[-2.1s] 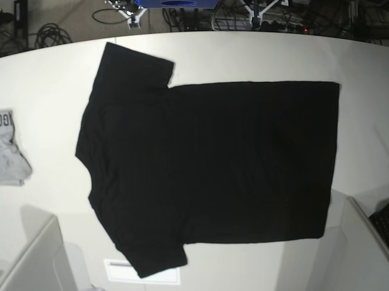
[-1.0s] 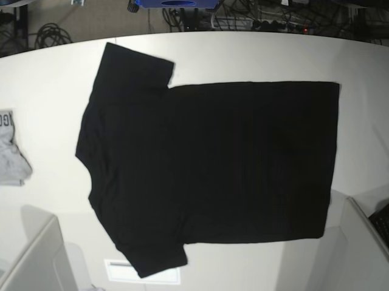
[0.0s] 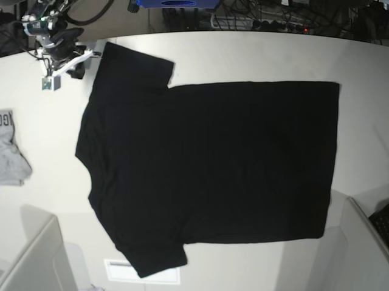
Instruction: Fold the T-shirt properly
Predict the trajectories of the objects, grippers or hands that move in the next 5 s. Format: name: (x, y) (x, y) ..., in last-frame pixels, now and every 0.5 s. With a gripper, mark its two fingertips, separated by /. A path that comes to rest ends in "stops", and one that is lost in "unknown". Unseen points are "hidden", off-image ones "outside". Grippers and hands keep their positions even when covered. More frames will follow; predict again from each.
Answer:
black T-shirt: (201, 159) (201, 159) (201, 159) (201, 159) (201, 159) (201, 158) (201, 146) (201, 140) (202, 159) (202, 161) (202, 163)
robot's left gripper: (377, 39)/(377, 39) (379, 49)/(370, 51) (385, 52)/(372, 55) (353, 70)/(340, 73) (345, 87)/(329, 91) (330, 93)/(319, 96) (327, 72)/(327, 72) (337, 81)/(336, 81) (339, 116)/(339, 116) (336, 120)/(335, 120) (340, 133)/(339, 133)
robot's right gripper: (77, 81)/(77, 81) (90, 79)/(78, 75) (113, 82)/(101, 81) (110, 78)/(110, 78) (111, 79)/(111, 79) (111, 79)/(110, 79) (102, 63)/(102, 63) (95, 74)/(94, 74) (83, 121)/(82, 121) (98, 149)/(98, 149) (116, 168)/(115, 168)

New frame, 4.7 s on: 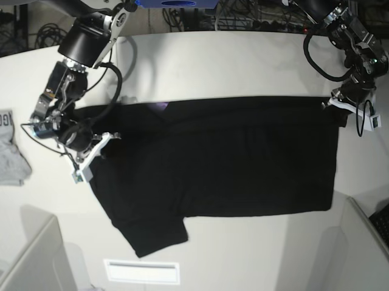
black T-shirt: (202, 162) (202, 163) (202, 164) (202, 165) (202, 165) (202, 165) (202, 165) (203, 150) (204, 128) (204, 111) (203, 109)
robot's left gripper: (337, 120)/(336, 120) (331, 136)/(331, 136) (332, 140)/(331, 140) (333, 143)/(333, 143) (357, 119)/(339, 129) (338, 108)/(324, 121) (333, 112)/(332, 113) (332, 115)/(332, 115) (340, 76)/(339, 77) (339, 59)/(338, 59) (340, 59)/(339, 59)
robot's right gripper: (108, 159)/(108, 159) (115, 177)/(115, 177) (111, 176)/(110, 176) (114, 177)/(106, 175) (91, 147)/(77, 143) (82, 112)/(73, 106) (87, 129)/(81, 121) (83, 128)/(83, 127) (76, 91)/(75, 91) (73, 72)/(73, 71) (74, 66)/(73, 65)

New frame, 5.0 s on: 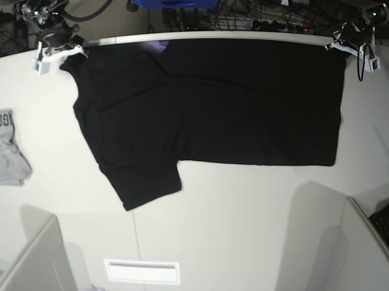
black T-shirt: (203, 109) (196, 105) (193, 104) (193, 104) (193, 104) (193, 104) (193, 104) (193, 104) (193, 104) (193, 104) (191, 100)
robot's left gripper: (340, 59)/(339, 59) (375, 53)/(353, 67) (375, 71)/(375, 71) (367, 77)/(367, 78) (367, 77)/(367, 77) (367, 78)/(367, 78) (363, 88)/(363, 88) (360, 134)/(342, 142) (326, 163)/(311, 167) (323, 161)/(321, 161) (332, 153)/(331, 153)
robot's right gripper: (74, 66)/(73, 65) (53, 66)/(45, 58) (50, 83)/(42, 75) (87, 172)/(75, 167) (104, 194)/(92, 189) (107, 189)/(97, 185) (111, 185)/(110, 184) (112, 184)/(112, 184) (108, 183)/(107, 183) (109, 183)/(109, 183) (94, 180)/(94, 180)

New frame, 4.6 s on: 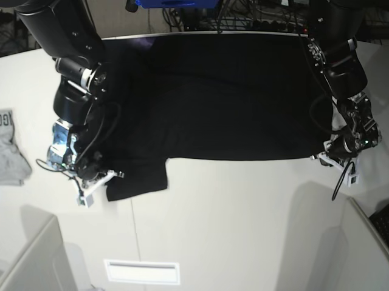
black T-shirt: (193, 104) (191, 100) (190, 96) (191, 82) (195, 76) (194, 72) (194, 71) (194, 71) (196, 75) (199, 81) (199, 96)
robot's left gripper: (322, 160)/(322, 161) (333, 152)/(333, 152) (336, 151)/(336, 151) (333, 121)/(332, 121) (336, 102)/(335, 102) (334, 89)/(334, 89) (333, 81)/(333, 81) (335, 76)/(334, 76) (347, 75)/(337, 75) (317, 77)/(316, 77) (313, 108)/(313, 108)
robot's right gripper: (110, 183)/(109, 183) (92, 179)/(92, 179) (80, 176)/(80, 176) (66, 142)/(66, 142) (81, 101)/(80, 101) (67, 88)/(67, 88) (70, 75)/(69, 75) (73, 73)/(66, 73) (76, 77)/(72, 77) (95, 90)/(95, 90) (94, 117)/(94, 117)

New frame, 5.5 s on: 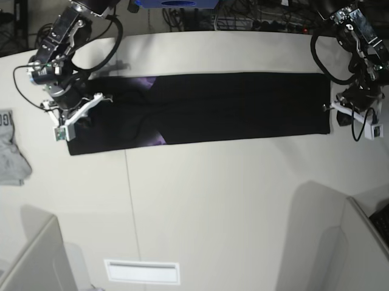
black T-shirt: (198, 110) (198, 110) (209, 109) (216, 109) (197, 109) (186, 110) (184, 109) stops
robot's left gripper: (340, 124)/(340, 124) (344, 95)/(320, 100) (321, 103)/(317, 103) (343, 113)/(341, 113) (258, 111)/(256, 111) (221, 117)/(219, 116) (221, 112)/(219, 112) (213, 108)/(211, 107) (218, 112)/(203, 108) (246, 122)/(234, 120) (337, 88)/(337, 88)
robot's right gripper: (88, 130)/(88, 130) (93, 128)/(93, 128) (92, 126)/(92, 126) (98, 129)/(97, 129) (95, 131)/(95, 131) (95, 131)/(94, 131) (94, 131)/(94, 131) (95, 131)/(94, 131) (95, 131)/(94, 131) (87, 133)/(70, 131) (77, 129)/(63, 126)

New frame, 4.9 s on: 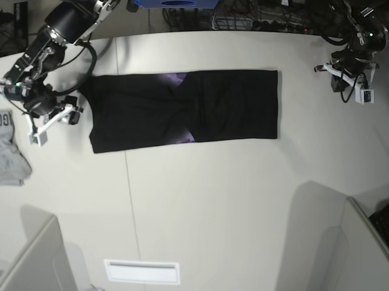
black T-shirt: (183, 109) (183, 109) (183, 109) (183, 109) (183, 109) (183, 109) (177, 109) (194, 112) (213, 112) (211, 112) (216, 112)
robot's left gripper: (333, 92)/(333, 92) (343, 85)/(343, 85) (343, 85)/(343, 85) (330, 86)/(329, 86) (305, 88)/(305, 88) (281, 101)/(281, 101) (251, 106)/(251, 106) (258, 109)/(258, 109) (254, 106)/(254, 106) (244, 107)/(243, 107) (256, 111)/(256, 111)
robot's right gripper: (74, 126)/(59, 122) (82, 135)/(70, 131) (98, 123)/(86, 118) (99, 124)/(88, 119) (105, 124)/(95, 119) (107, 124)/(106, 123) (111, 129)/(109, 129) (153, 134)/(151, 134) (207, 136)/(205, 136) (212, 135)/(210, 135) (232, 134)/(230, 134)

